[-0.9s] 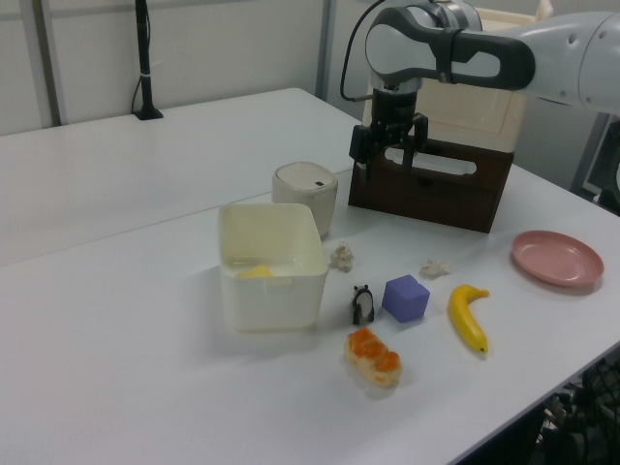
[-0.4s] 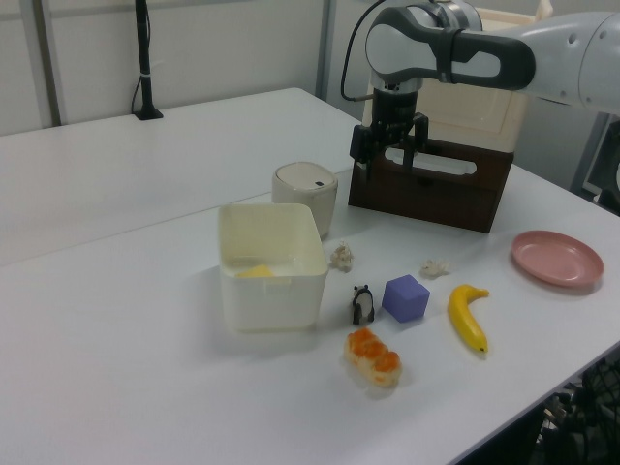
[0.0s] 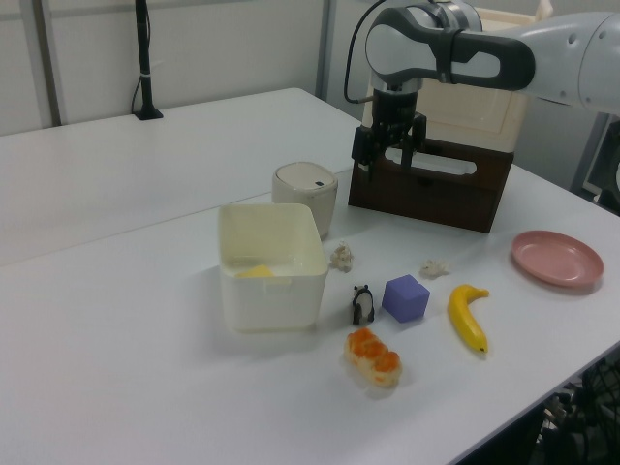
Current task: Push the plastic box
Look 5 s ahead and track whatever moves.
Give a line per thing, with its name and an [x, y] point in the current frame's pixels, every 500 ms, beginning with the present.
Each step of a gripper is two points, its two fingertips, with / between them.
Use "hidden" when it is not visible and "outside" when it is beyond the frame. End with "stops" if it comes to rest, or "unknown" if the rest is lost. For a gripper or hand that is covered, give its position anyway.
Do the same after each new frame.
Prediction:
white plastic box: [271, 267] [271, 267] [271, 267] [271, 267] [270, 267] [256, 267] [240, 266] [227, 264] stops
gripper: [405, 169]/[369, 180] [400, 177]/[384, 196] [384, 192]/[386, 213] [356, 221]/[360, 245] [329, 240]/[333, 266] [318, 243]/[318, 270] [304, 238]/[302, 267] [291, 235]/[289, 265] [299, 226]/[296, 255] [349, 202]/[333, 226] [377, 181]/[343, 196]

